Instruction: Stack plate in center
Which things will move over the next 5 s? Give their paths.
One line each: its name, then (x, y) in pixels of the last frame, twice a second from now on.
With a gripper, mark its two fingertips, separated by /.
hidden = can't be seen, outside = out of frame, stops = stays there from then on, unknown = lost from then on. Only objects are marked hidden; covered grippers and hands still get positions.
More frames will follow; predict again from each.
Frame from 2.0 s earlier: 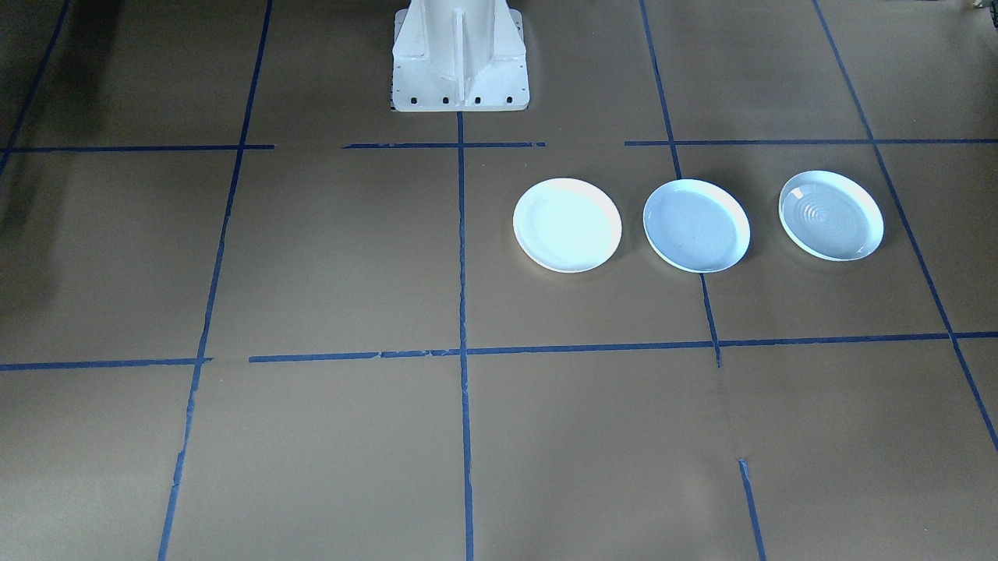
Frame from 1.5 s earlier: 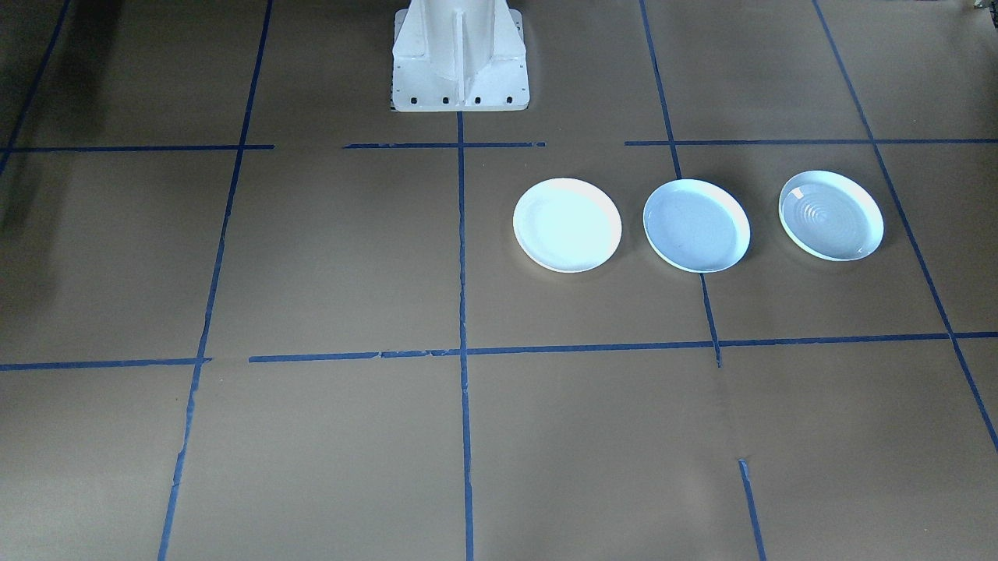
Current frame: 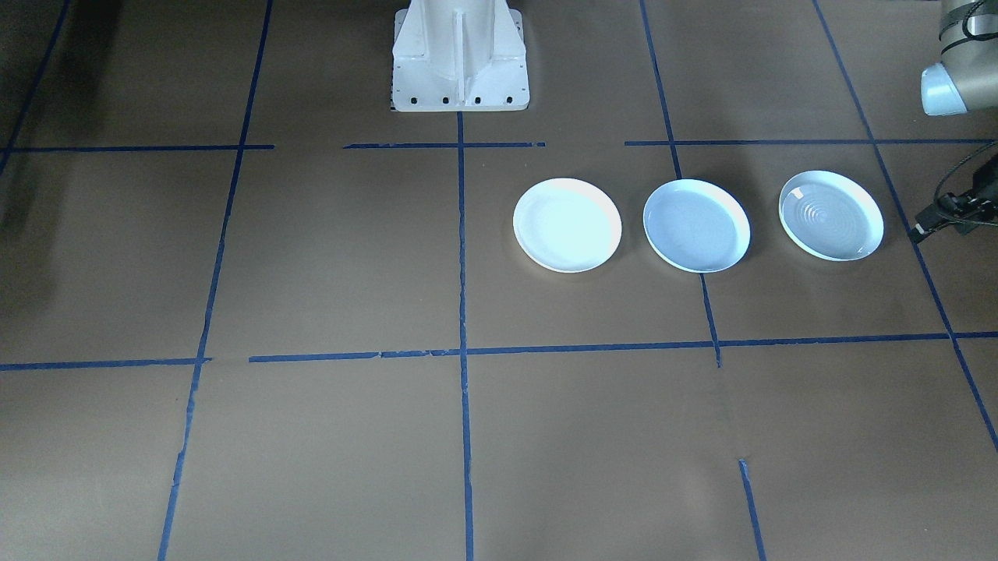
light blue plate: (831, 215) (831, 215) (831, 215) (831, 215) (831, 215) (828, 210) (825, 200) (847, 177) (817, 187) (770, 207) (724, 226)
black robot gripper: (911, 237)/(917, 242) (885, 230)/(892, 235) (860, 224)/(868, 229) (850, 222)/(858, 228) (852, 219)/(858, 225) (857, 207)/(863, 213) (864, 190)/(869, 196) (888, 169)/(892, 175) (857, 176)/(861, 182) (807, 192)/(812, 198) (760, 206)/(765, 213)

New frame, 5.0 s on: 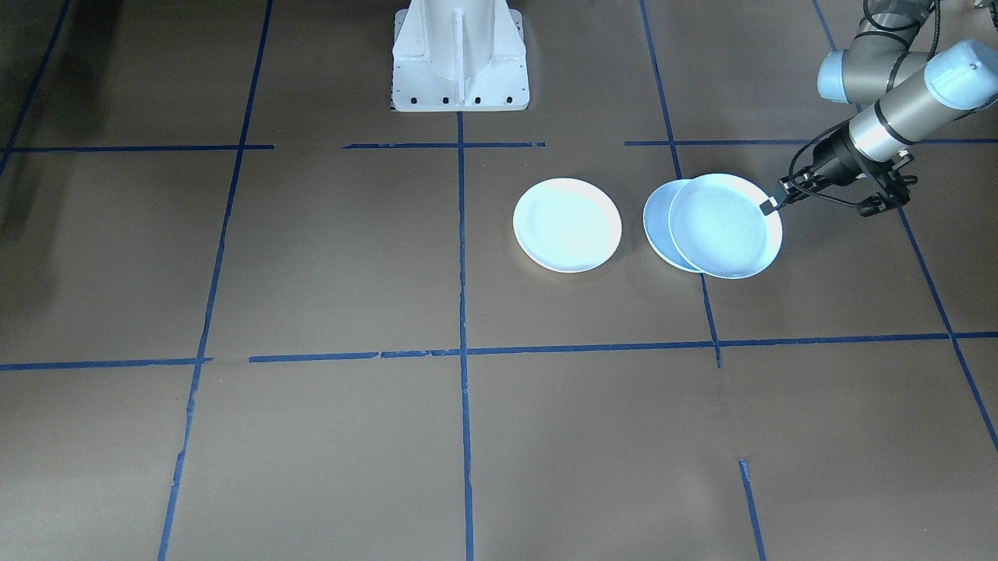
light blue plate: (725, 226) (711, 225) (698, 225) stops
black robot gripper: (761, 207)/(766, 214) (748, 194)/(753, 202) (735, 181)/(741, 190) (694, 192)/(700, 200) (648, 207)/(654, 214) (608, 220)/(615, 226) (600, 222)/(606, 229) (591, 223)/(597, 231) (588, 223)/(594, 230) (592, 219)/(597, 226) (601, 207)/(605, 214)

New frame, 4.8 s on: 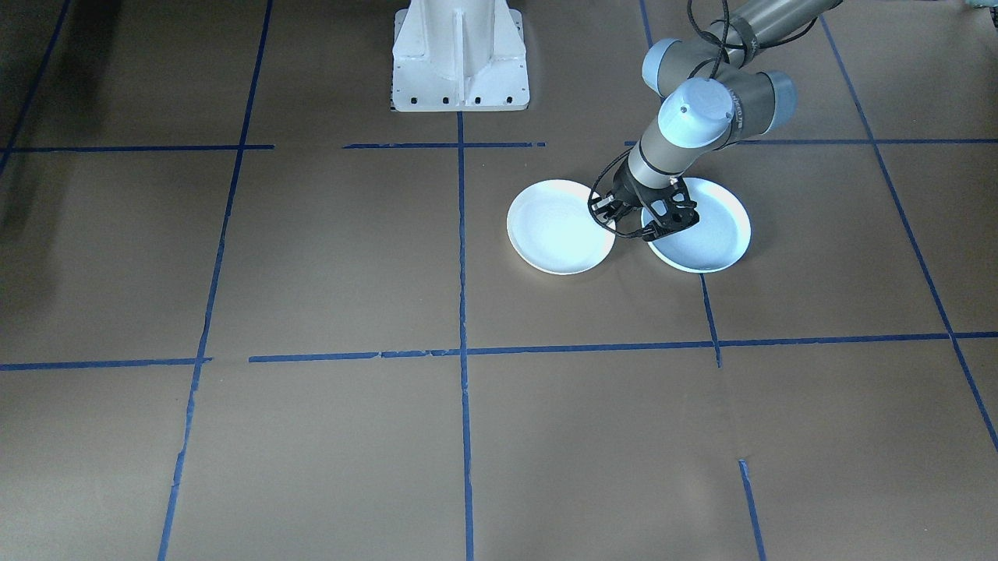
white plate: (561, 226) (575, 204) (594, 185) (658, 197) (708, 207) (713, 213) (706, 217) (699, 221) stops
black robot gripper: (594, 217)/(599, 223) (614, 188)/(619, 195) (639, 165)/(644, 171) (701, 178)/(706, 185) (750, 190)/(755, 196) (769, 194)/(774, 200) (847, 197)/(852, 203) (925, 199)/(931, 206) (965, 201)/(971, 207) outside outside

